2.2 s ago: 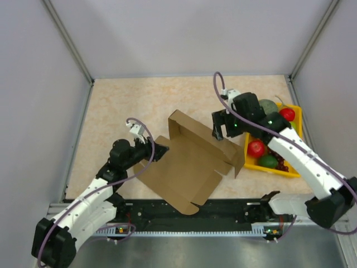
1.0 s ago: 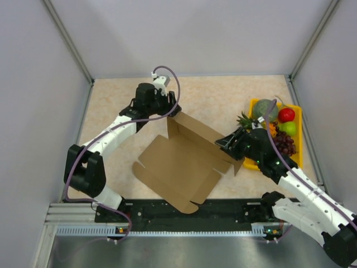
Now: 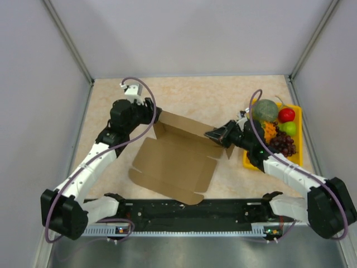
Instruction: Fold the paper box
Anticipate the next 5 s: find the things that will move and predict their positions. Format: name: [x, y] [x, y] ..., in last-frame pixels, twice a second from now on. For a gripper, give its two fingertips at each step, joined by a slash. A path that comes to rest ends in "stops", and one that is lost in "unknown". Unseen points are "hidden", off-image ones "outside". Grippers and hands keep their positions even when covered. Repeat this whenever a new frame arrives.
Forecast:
robot's left gripper: [150, 109]/[160, 109] [139, 110]/[152, 109] [141, 114]/[153, 113] [135, 112]/[149, 111] [135, 112]/[149, 111] [138, 114]/[147, 113] [169, 147]/[169, 147] [206, 164]/[206, 164] [212, 171]/[212, 171] [210, 171]/[210, 171] [209, 171]/[209, 171]
robot's right gripper: [206, 133]/[206, 133] [198, 130]/[198, 130] [196, 123]/[202, 126] [209, 134]/[221, 130] [216, 145]/[216, 145] [215, 137]/[215, 137] [213, 132]/[213, 132] [214, 135]/[214, 135] [214, 136]/[214, 136] [214, 134]/[214, 134] [217, 139]/[217, 139]

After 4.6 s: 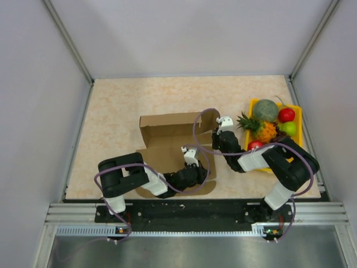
robot's right gripper: [213, 135]/[213, 135] [217, 140]/[217, 140] [209, 139]/[209, 139] [214, 137]/[214, 137] [210, 137]/[210, 137] [203, 135]/[204, 135] [211, 135]/[211, 135] [206, 132]/[206, 132] [215, 125]/[222, 123] [209, 111]/[216, 100] [207, 116]/[209, 109]

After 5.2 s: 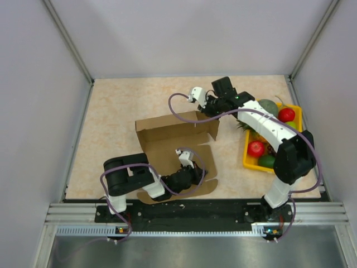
robot's right gripper: [206, 115]/[207, 114] [206, 117]/[206, 117] [208, 120]/[215, 115] [222, 145]/[222, 145] [208, 138]/[208, 138] [208, 133]/[209, 133] [211, 139]/[212, 139] [215, 137]/[215, 137] [211, 141]/[214, 143] [207, 138]/[209, 139] [205, 140]/[207, 140]

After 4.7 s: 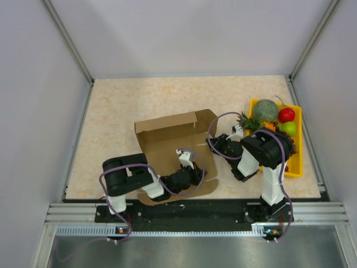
robot's right gripper: [207, 139]/[208, 139] [205, 139]/[207, 140] [201, 132]/[204, 133] [196, 132]/[199, 131] [206, 134]/[211, 134] [203, 134]/[208, 135] [198, 135]/[202, 135] [193, 133]/[197, 133] [190, 135]/[194, 135] [187, 137]/[192, 136] [197, 134]/[206, 133]

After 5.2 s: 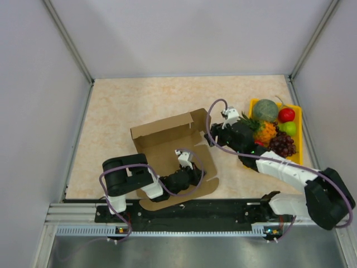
brown cardboard box: [175, 158] [175, 158] [175, 159] [176, 159] [176, 159] [173, 161] [166, 157] [164, 155] [163, 155] [158, 151] [154, 151]
robot's left gripper: [206, 171]/[206, 171] [206, 172]/[206, 172] [207, 172]/[207, 172] [207, 172]/[207, 172] [207, 172]/[207, 172] [207, 173]/[207, 173] [202, 174]/[205, 176] [164, 149]/[167, 150] [144, 103]/[153, 102] [161, 110]/[166, 110] [159, 113]/[164, 114]
robot's right gripper: [206, 134]/[216, 131] [201, 105]/[208, 94] [203, 117]/[206, 109] [200, 119]/[201, 118] [200, 120]/[200, 120] [199, 125]/[199, 125] [196, 122]/[196, 122] [195, 120]/[195, 120] [193, 121]/[193, 121] [193, 123]/[193, 123] [185, 134]/[192, 132]

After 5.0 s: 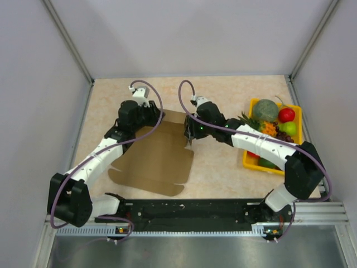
brown cardboard box: [154, 151] [145, 154] [148, 147] [153, 149] [163, 154] [170, 156] [171, 156] [171, 156] [175, 155] [178, 154] [179, 152]
robot's left gripper: [159, 113]/[164, 113] [155, 109]/[163, 108] [114, 100]/[130, 93] [127, 105]/[135, 102] [135, 114]/[140, 112] [139, 121]/[144, 119] [140, 122]/[145, 121] [141, 123]/[145, 121] [142, 124]/[146, 123] stops
robot's right gripper: [185, 134]/[191, 132] [189, 133]/[190, 132] [194, 129]/[194, 129] [194, 127]/[194, 127] [196, 126]/[196, 126] [194, 130]/[199, 129] [190, 140]/[199, 132] [194, 143]/[200, 132] [196, 134]/[204, 127] [199, 127]/[208, 123] [199, 122]/[203, 120]

